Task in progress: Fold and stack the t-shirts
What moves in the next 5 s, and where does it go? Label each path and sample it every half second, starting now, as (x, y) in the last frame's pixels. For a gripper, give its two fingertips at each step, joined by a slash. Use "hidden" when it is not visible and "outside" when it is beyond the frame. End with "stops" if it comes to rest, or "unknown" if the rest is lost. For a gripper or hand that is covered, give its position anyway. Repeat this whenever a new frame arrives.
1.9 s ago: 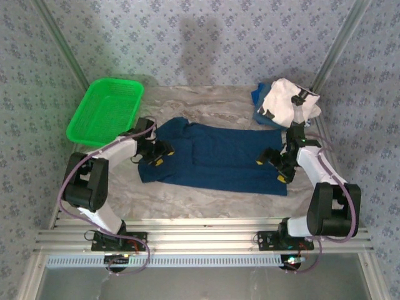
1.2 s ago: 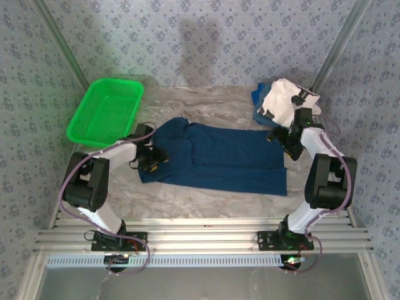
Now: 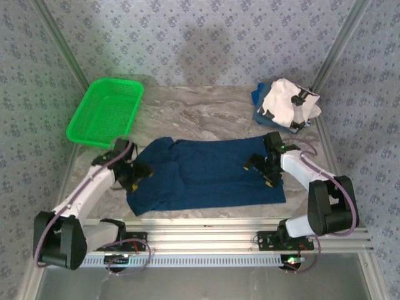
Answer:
robot's left gripper: (137, 186)/(149, 174) (153, 131)/(165, 124) (161, 140)/(171, 138) (164, 144)/(166, 144) (166, 174)/(171, 175) (150, 150)/(163, 144) (169, 149)/(180, 146) (173, 153)/(175, 153) (159, 156)/(161, 156) (153, 168)/(164, 163) (162, 135)/(175, 134)
robot's right gripper: (248, 169)/(266, 182) (243, 135)/(262, 143) (243, 137)/(262, 144) (243, 137)/(261, 145) (242, 144)/(261, 153) (243, 144)/(261, 152) (243, 143)/(261, 152) (244, 142)/(262, 152) (245, 145)/(262, 154) stops

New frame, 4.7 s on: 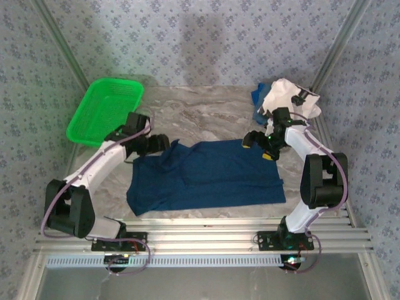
robot's left gripper: (153, 149)/(166, 145) (167, 140)/(179, 142) (169, 142)/(178, 147) (173, 139)/(179, 141) (175, 140)/(176, 140) (171, 130)/(171, 130) (168, 127)/(168, 127) (166, 124)/(166, 124) (160, 122)/(160, 122) (148, 114)/(148, 114) (147, 112)/(147, 112)
robot's right gripper: (245, 146)/(263, 156) (246, 147)/(264, 157) (249, 148)/(266, 158) (249, 150)/(267, 160) (251, 149)/(268, 160) (254, 134)/(272, 142) (255, 137)/(272, 139) (257, 136)/(270, 137) (263, 137)/(266, 137) (266, 132)/(266, 132) (268, 129)/(268, 129)

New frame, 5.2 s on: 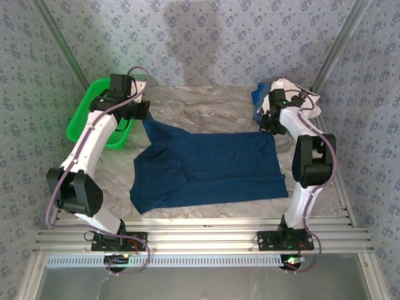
navy blue t-shirt: (204, 169) (203, 166) (204, 171) (206, 177) stops
robot's left gripper: (145, 110)/(145, 110) (140, 106)/(140, 106) (145, 120)/(145, 120) (143, 154)/(143, 154) (143, 167)/(143, 167) (143, 174)/(143, 174) (142, 177)/(142, 177) (142, 177)/(142, 177) (135, 186)/(145, 179) (153, 159)/(162, 155) (162, 170)/(167, 167)
robot's right gripper: (269, 131)/(269, 131) (271, 127)/(271, 127) (274, 130)/(274, 130) (275, 148)/(275, 148) (275, 163)/(275, 163) (277, 168)/(277, 169) (279, 150)/(281, 151) (279, 156)/(280, 156) (276, 167)/(286, 172) (277, 156)/(285, 162) (278, 159)/(278, 160)

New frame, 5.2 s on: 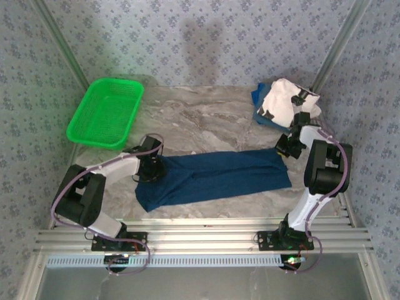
robot's left gripper: (158, 177)/(162, 175) (157, 175)/(162, 173) (151, 158)/(163, 154) (149, 170)/(159, 163) (161, 165)/(169, 162) (165, 166)/(169, 166) (169, 170)/(169, 170) (177, 182)/(177, 182) (184, 194)/(184, 194) (189, 195)/(189, 195) (183, 194)/(196, 194)
robot's right gripper: (280, 153)/(280, 153) (285, 145)/(292, 149) (253, 135)/(269, 143) (209, 156)/(224, 161) (207, 146)/(223, 148) (218, 142)/(234, 144) (224, 139)/(240, 142) (227, 138)/(243, 143) (227, 142)/(243, 147) (226, 144)/(242, 149) (223, 148)/(240, 153)

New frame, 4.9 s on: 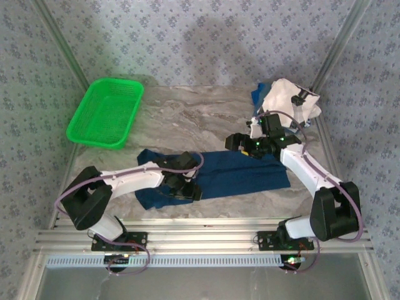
navy blue t-shirt: (208, 176) (208, 176) (209, 173) (217, 162) (214, 156) (211, 155) (208, 154) (200, 153) (194, 151) stops
robot's left gripper: (188, 198)/(197, 198) (159, 178)/(171, 173) (145, 179)/(153, 175) (162, 132)/(169, 129) (161, 110)/(171, 104) (182, 117)/(188, 115) (183, 115)/(188, 113) (187, 108)/(192, 105) (179, 95)/(191, 87) (170, 175)/(185, 169) (179, 202)/(190, 196)
robot's right gripper: (225, 146)/(241, 151) (206, 162)/(221, 165) (219, 169)/(228, 172) (223, 167)/(235, 174) (234, 151)/(250, 161) (241, 187)/(248, 190) (228, 197)/(233, 199) (185, 193)/(190, 196) (198, 179)/(210, 185) (230, 197)/(242, 203) (231, 199)/(243, 204)

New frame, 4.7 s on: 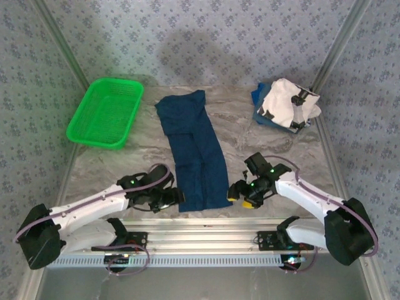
navy blue t-shirt: (194, 150) (194, 150) (194, 150) (194, 150) (194, 150) (195, 153) (196, 156) (197, 159) (194, 147) (189, 140) (190, 138)
robot's left gripper: (168, 205)/(181, 200) (178, 206)/(189, 200) (178, 211)/(189, 205) (179, 210)/(186, 207) (186, 206)/(188, 205) (190, 203)/(190, 203) (189, 204)/(189, 204) (189, 218)/(189, 218) (179, 189)/(179, 189) (164, 167)/(164, 167) (168, 152)/(168, 152)
robot's right gripper: (230, 199)/(242, 205) (230, 198)/(242, 203) (229, 197)/(240, 202) (228, 198)/(239, 203) (227, 199)/(237, 203) (226, 200)/(231, 202) (230, 199)/(230, 200) (236, 208)/(236, 208) (223, 180)/(223, 180) (210, 147)/(210, 147) (211, 138)/(211, 138)

